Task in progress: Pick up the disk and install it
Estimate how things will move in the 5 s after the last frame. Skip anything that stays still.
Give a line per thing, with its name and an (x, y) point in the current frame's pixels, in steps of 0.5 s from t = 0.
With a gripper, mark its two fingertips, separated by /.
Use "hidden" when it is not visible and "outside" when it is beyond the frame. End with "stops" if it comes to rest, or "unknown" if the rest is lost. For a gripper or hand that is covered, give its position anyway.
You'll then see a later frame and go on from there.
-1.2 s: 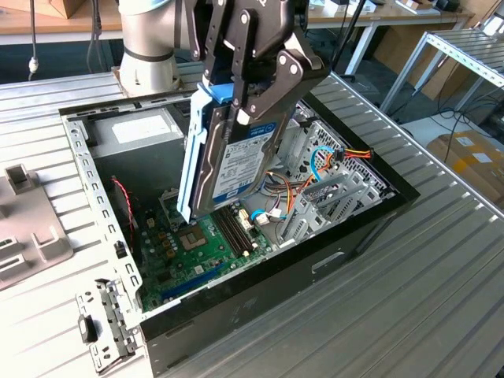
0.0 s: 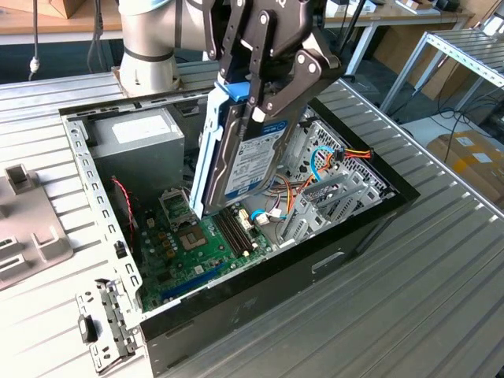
hard disk in blue caddy: (247, 143) (252, 142) (257, 141) (262, 140) (267, 139) (269, 137) (271, 136) (272, 135) (280, 140) (286, 143) (290, 144)
gripper: (237, 120)/(255, 138) (242, 119)/(259, 137) (247, 118)/(265, 135) (253, 117)/(271, 134) (257, 116)/(275, 133) (264, 114)/(281, 131) (265, 111)/(282, 128) (265, 110)/(282, 128) (275, 115)/(291, 133) (281, 117)/(298, 135) (283, 117)/(300, 136)

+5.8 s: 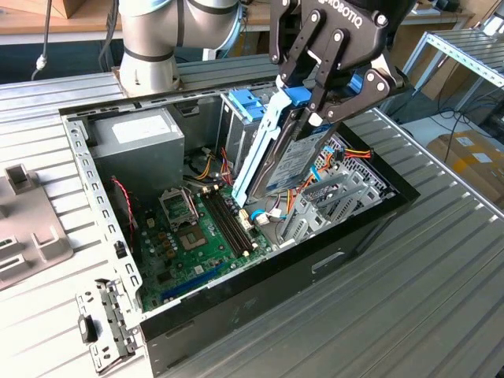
hard disk in blue caddy: (292, 144) (295, 144) (297, 143) (298, 143) (299, 143) (300, 143) (302, 143) (303, 142) (304, 142) stops
gripper: (288, 118)/(304, 136) (289, 117)/(306, 135) (291, 117)/(308, 135) (292, 117)/(309, 135) (293, 117)/(310, 135) (295, 117)/(312, 135) (297, 117)/(314, 135) (298, 117)/(315, 134) (300, 116)/(316, 134) (302, 115)/(319, 133) (304, 115)/(321, 132)

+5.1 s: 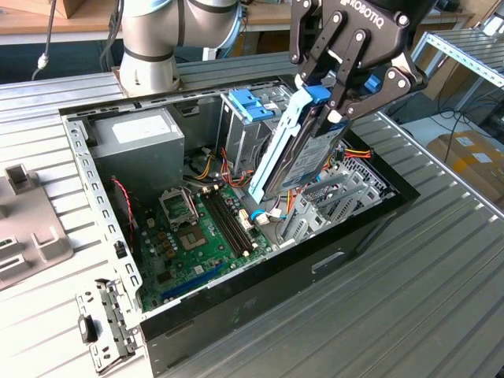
hard disk in blue caddy: (309, 141) (311, 140) (314, 140) (317, 139) (320, 139) (322, 138) (324, 138) (326, 137) (329, 136) (333, 136) (339, 137)
gripper: (305, 115)/(322, 132) (306, 115)/(323, 132) (309, 114)/(326, 131) (313, 114)/(329, 131) (315, 113)/(332, 130) (318, 112)/(335, 129) (321, 112)/(338, 129) (323, 112)/(340, 128) (326, 111)/(343, 127) (330, 110)/(347, 126) (335, 110)/(352, 126)

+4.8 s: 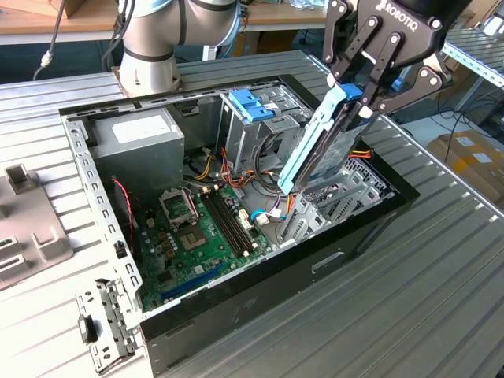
hard disk in blue caddy: (336, 135) (342, 138) (350, 141) (358, 143) (369, 142) (379, 142) (390, 141) (399, 139) (407, 137) (416, 135) (417, 135)
gripper: (333, 110)/(349, 126) (339, 112)/(356, 128) (346, 115)/(363, 131) (358, 117)/(375, 133) (374, 120)/(391, 136) (385, 119)/(403, 134) (396, 116)/(414, 132) (406, 115)/(423, 130) (420, 111)/(437, 126) (425, 110)/(442, 124) (425, 110)/(442, 124)

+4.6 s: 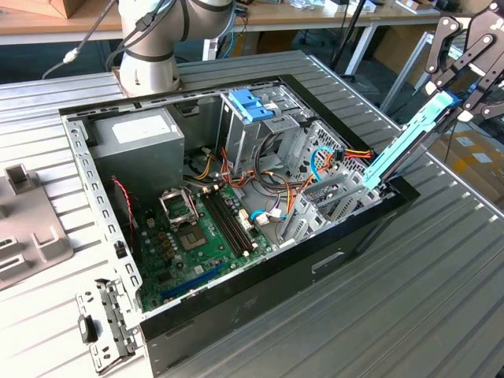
hard disk in blue caddy: (417, 135) (416, 135) (415, 135) (414, 135) (410, 137) (405, 139) (400, 141) (395, 143) (393, 143) stops
gripper: (425, 110)/(442, 124) (425, 110)/(441, 124) (424, 110)/(440, 125) (422, 111)/(439, 125) (418, 113)/(435, 127) (412, 115)/(429, 130) (405, 117)/(422, 132) (400, 118)/(417, 134) (399, 119)/(416, 134) stops

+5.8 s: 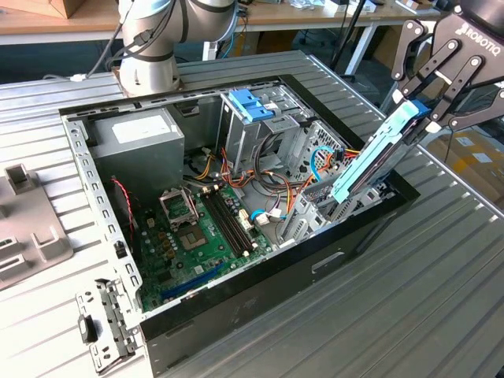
hard disk in blue caddy: (388, 146) (384, 145) (380, 145) (376, 144) (372, 144) (368, 143) (365, 143) (362, 143) (360, 144) (358, 144) (355, 145)
gripper: (394, 121)/(411, 137) (390, 120)/(407, 135) (385, 117)/(401, 133) (380, 118)/(396, 134) (377, 118)/(393, 134) (374, 119)/(390, 134) (371, 119)/(387, 134) (367, 119)/(383, 135) (365, 120)/(381, 135) (362, 121)/(378, 136) (360, 121)/(376, 136)

